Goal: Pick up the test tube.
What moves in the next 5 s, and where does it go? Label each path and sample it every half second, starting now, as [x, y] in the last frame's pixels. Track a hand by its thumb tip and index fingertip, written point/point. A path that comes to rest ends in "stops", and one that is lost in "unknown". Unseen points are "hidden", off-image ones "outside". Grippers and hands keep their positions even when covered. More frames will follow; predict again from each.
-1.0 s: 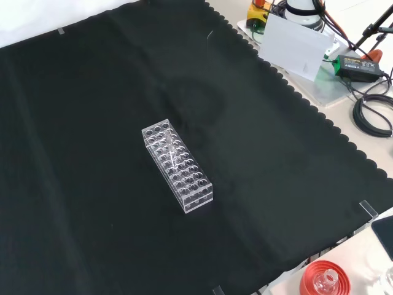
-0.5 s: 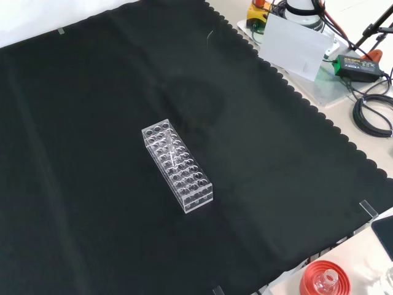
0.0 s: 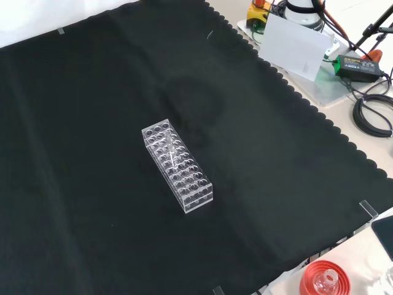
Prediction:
white robot hand: outside outside outside outside outside [197, 68]/[155, 63] [196, 87]/[154, 84] [191, 106]/[149, 105] [183, 125]/[143, 124] [179, 132]/[142, 132] [184, 132]/[151, 131]

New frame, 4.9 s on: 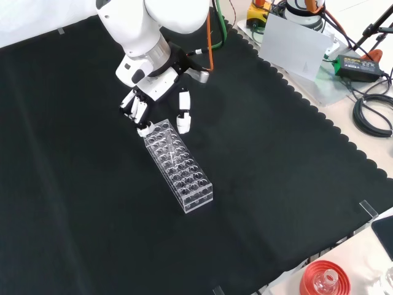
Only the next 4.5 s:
clear glass test tube: [171, 150] [171, 150] [171, 150] [172, 149] [174, 148] [174, 148] [174, 148] [173, 143] [172, 136] [171, 132]
white robot hand: [183, 131]/[149, 130] [189, 134]/[158, 134] [190, 137]/[161, 137] [182, 139]/[165, 138] [179, 139]/[169, 139] [179, 139]/[170, 138] [179, 138]/[170, 138] [178, 132]/[170, 132] [178, 125]/[170, 125] [179, 120]/[171, 119]

